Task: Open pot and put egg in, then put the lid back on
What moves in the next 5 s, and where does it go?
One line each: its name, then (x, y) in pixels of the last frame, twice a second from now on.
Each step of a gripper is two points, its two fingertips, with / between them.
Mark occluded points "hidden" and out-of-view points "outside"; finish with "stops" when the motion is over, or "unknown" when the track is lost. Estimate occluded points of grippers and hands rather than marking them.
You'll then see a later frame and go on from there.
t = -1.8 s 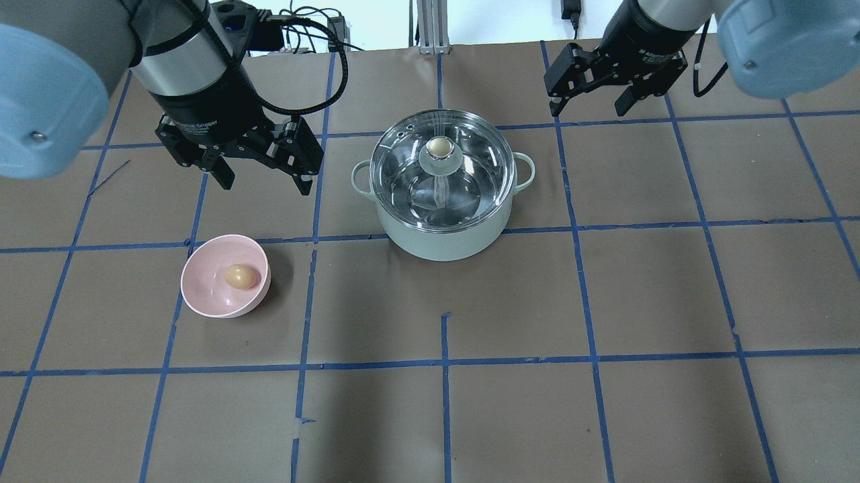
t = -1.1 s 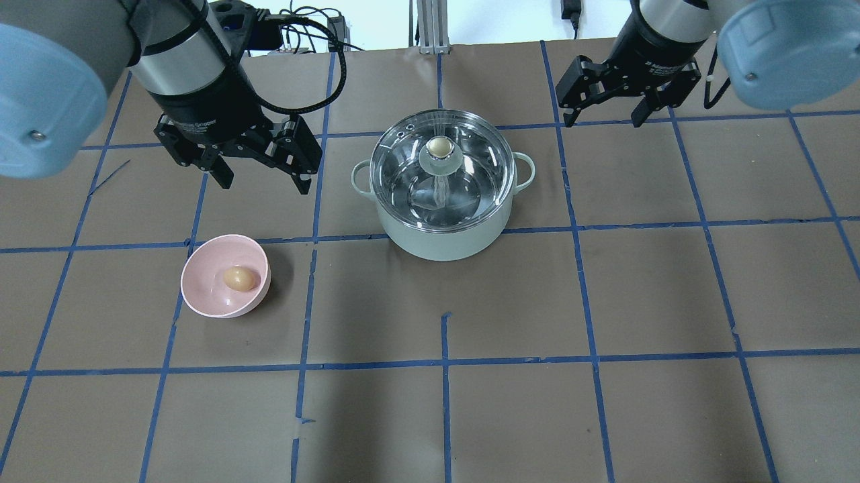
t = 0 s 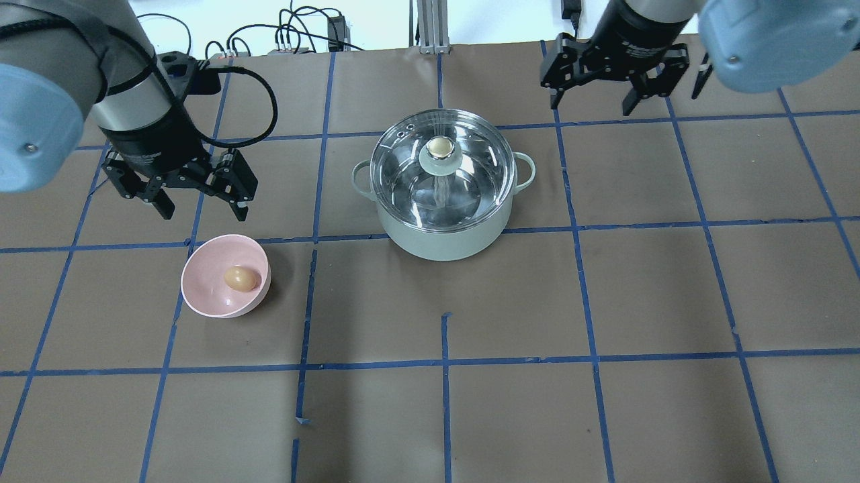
glass pot lid: (442, 170) (442, 170) (442, 170) (442, 170) (440, 170) (443, 169) (486, 156) (528, 144) (574, 132) (630, 129) (640, 131)
robot's left gripper: (174, 217)/(242, 218) (165, 257)/(222, 258) (194, 280)/(244, 284) (207, 270)/(252, 278) (213, 273)/(254, 285) (213, 272)/(254, 285) (215, 267)/(255, 281) (219, 269)/(258, 282) (222, 270)/(260, 283) stops
robot's right gripper: (551, 104)/(617, 111) (460, 103)/(518, 114) (420, 129)/(475, 138) (413, 139)/(465, 146) (417, 148)/(453, 153) (422, 151)/(450, 155) (434, 141)/(464, 144) (465, 123)/(496, 125) (558, 103)/(593, 105) (619, 98)/(655, 100) (628, 99)/(664, 102)

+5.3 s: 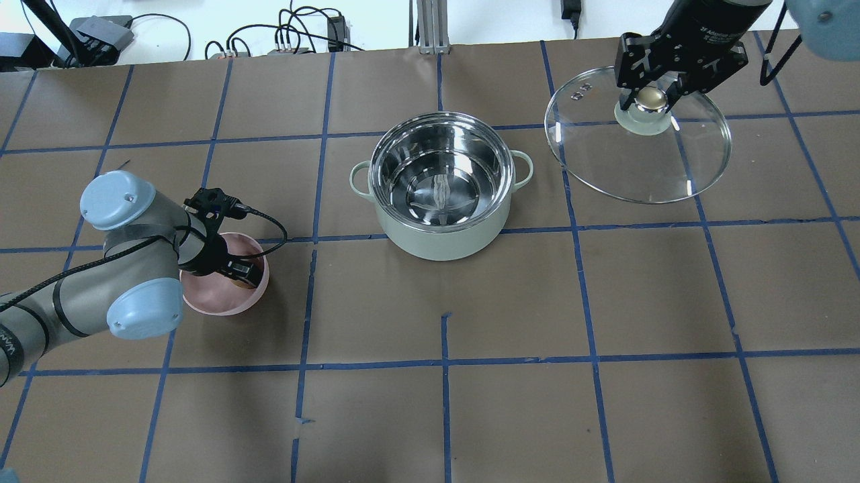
glass pot lid: (637, 136) (637, 137) (639, 137) (633, 139) (627, 142) (627, 145) (627, 148) stops
brown egg: (243, 276) (243, 276) (241, 272) (238, 260) (249, 245) (317, 214) (384, 184) (437, 165) (440, 180) stops
robot's left gripper: (231, 275)/(257, 284) (231, 275)/(258, 283) (228, 270)/(255, 278) (225, 263)/(253, 271) (221, 239)/(252, 245) (285, 173)/(320, 174) (396, 144)/(430, 143) (423, 175)/(454, 175) (424, 189)/(455, 189) (418, 186)/(460, 187) (410, 169)/(460, 172)
robot's right gripper: (625, 105)/(660, 108) (625, 107)/(661, 110) (624, 108)/(659, 111) (614, 110)/(649, 113) (616, 113)/(650, 116) (615, 118)/(649, 121) (615, 120)/(649, 123) stops

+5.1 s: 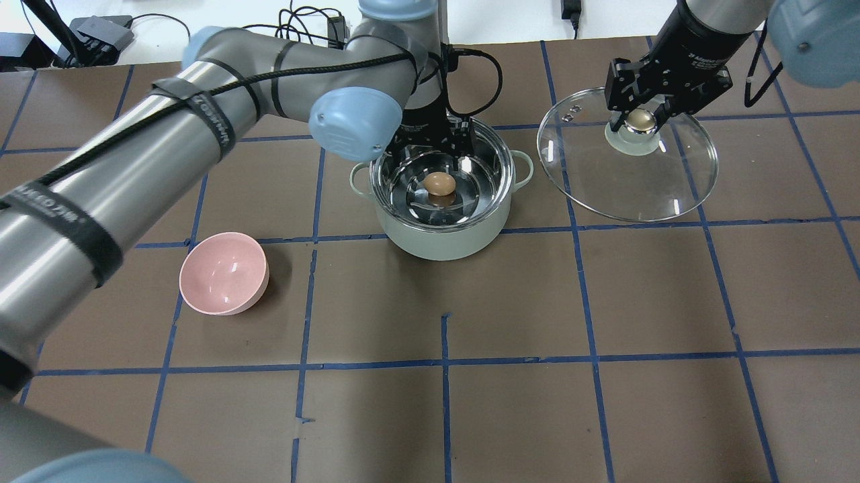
glass pot lid: (628, 154) (595, 157) (502, 154) (446, 161) (437, 167) stops
robot's left gripper: (399, 164)/(451, 167) (319, 151)/(383, 152) (254, 163)/(321, 164) (232, 181)/(301, 181) (222, 178)/(292, 179) stops
robot's right gripper: (614, 127)/(649, 129) (588, 130)/(622, 132) (481, 128)/(512, 132) (433, 130)/(462, 137) (421, 136)/(450, 143) (424, 140)/(452, 147) (425, 140)/(453, 147) (425, 141)/(453, 148) (422, 140)/(458, 148) (423, 141)/(462, 149) (434, 139)/(474, 145)

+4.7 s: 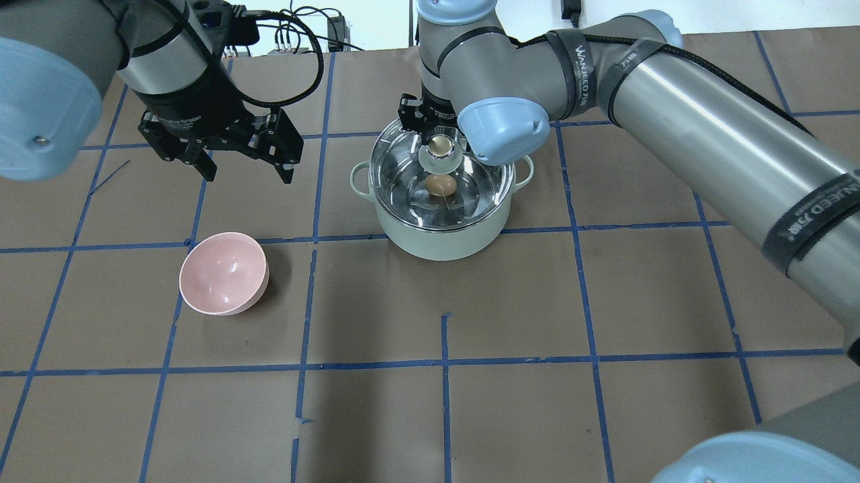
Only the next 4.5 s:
brown egg: (439, 185) (440, 184) (441, 184) (441, 184) (441, 184) (441, 185) (439, 196) (434, 214) (433, 220) (433, 221)
robot's right gripper: (429, 140)/(468, 147) (435, 139)/(475, 144) (433, 130)/(472, 136) (432, 120)/(471, 126) (436, 130)/(475, 135) (441, 134)/(480, 139) (443, 133)/(482, 138) (449, 120)/(489, 126) (451, 117)/(492, 123) (487, 96)/(532, 101)

